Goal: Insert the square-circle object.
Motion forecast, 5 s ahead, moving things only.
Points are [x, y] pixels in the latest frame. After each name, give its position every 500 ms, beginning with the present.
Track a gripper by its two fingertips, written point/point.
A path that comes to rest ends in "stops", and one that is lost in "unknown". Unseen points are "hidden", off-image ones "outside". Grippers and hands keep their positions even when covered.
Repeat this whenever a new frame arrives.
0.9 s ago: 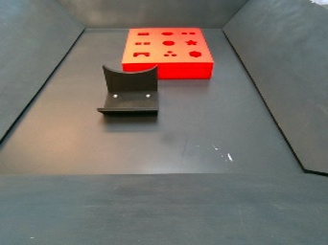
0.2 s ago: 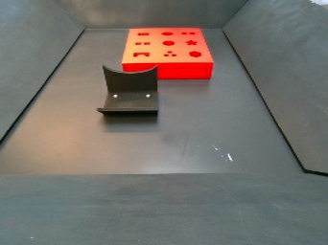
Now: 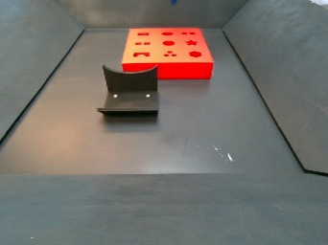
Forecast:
blue square-circle peg: [174, 1] [177, 7] [181, 7] [181, 8] [185, 10] [189, 13] [189, 16] [191, 17] [188, 22] [193, 29] [188, 31]
robot gripper: outside outside outside outside [188, 5]/[188, 3] [190, 8]/[189, 5] [190, 12]/[189, 9] [191, 13]/[190, 10] [189, 20]/[188, 17] [193, 27]/[193, 24] [188, 30]/[188, 27]

